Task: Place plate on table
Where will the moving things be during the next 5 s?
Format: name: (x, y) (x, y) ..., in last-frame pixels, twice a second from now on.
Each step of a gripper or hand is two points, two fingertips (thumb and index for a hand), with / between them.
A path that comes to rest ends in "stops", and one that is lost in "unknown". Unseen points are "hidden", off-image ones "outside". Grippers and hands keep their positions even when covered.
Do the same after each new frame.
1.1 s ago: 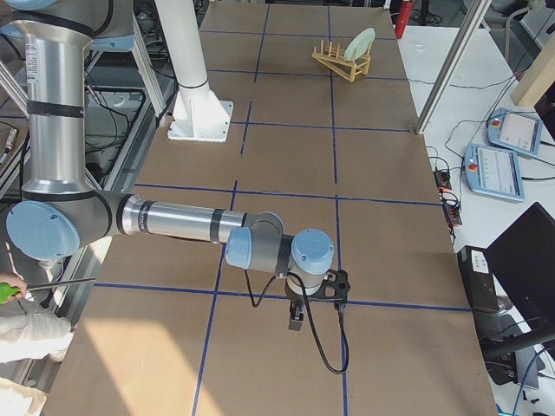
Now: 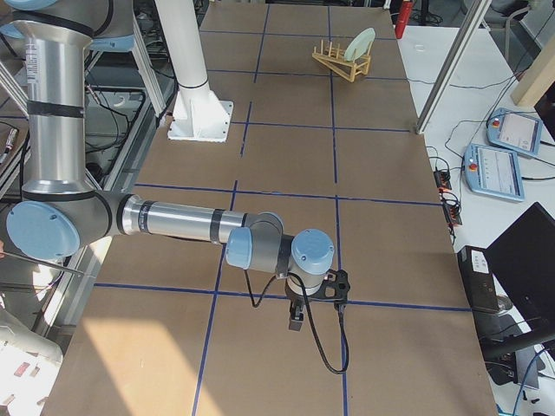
pale green plate: (359, 45) (359, 45) (359, 45) (359, 45) (359, 45) (360, 40) (363, 27) (367, 13) (337, 40) (310, 65) (301, 78)
green-handled metal rod: (39, 263) (38, 266) (37, 270) (37, 271) (40, 267) (41, 259) (38, 243) (35, 227) (39, 232) (43, 237) hidden
right gripper: outside outside outside (359, 25)/(372, 17) (364, 29)/(371, 26) (367, 31)/(371, 31) outside outside outside (320, 67)/(324, 64) (309, 85)/(312, 82)
human hand: (3, 255)/(0, 258) outside outside outside outside (7, 247)/(5, 254) (10, 226)/(5, 234) (14, 206)/(6, 214) (12, 207)/(6, 214) (10, 210)/(5, 216) outside

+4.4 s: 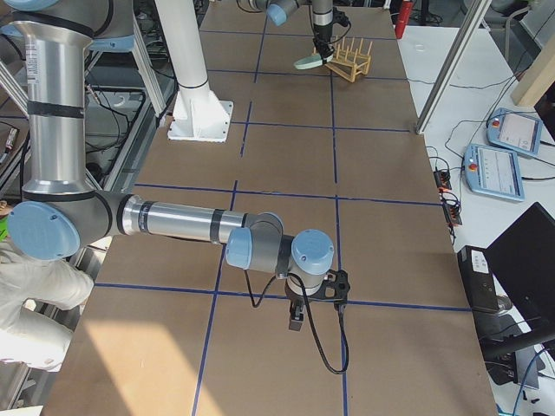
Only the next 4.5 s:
pale green plate: (313, 62) (304, 75) (294, 88) stops
green-handled metal rod: (43, 237) hidden hidden hidden hidden (55, 285) (72, 278) (85, 273) stops
right gripper: (323, 62)/(327, 60) (312, 80)/(315, 77) (301, 97)/(304, 94) (311, 74)/(313, 70) (325, 42)/(327, 38) (337, 12)/(339, 9) outside outside outside outside
human hand: (10, 210)/(5, 216) outside outside outside outside (63, 290)/(67, 279) (68, 284)/(77, 279) (73, 280)/(86, 279) stops

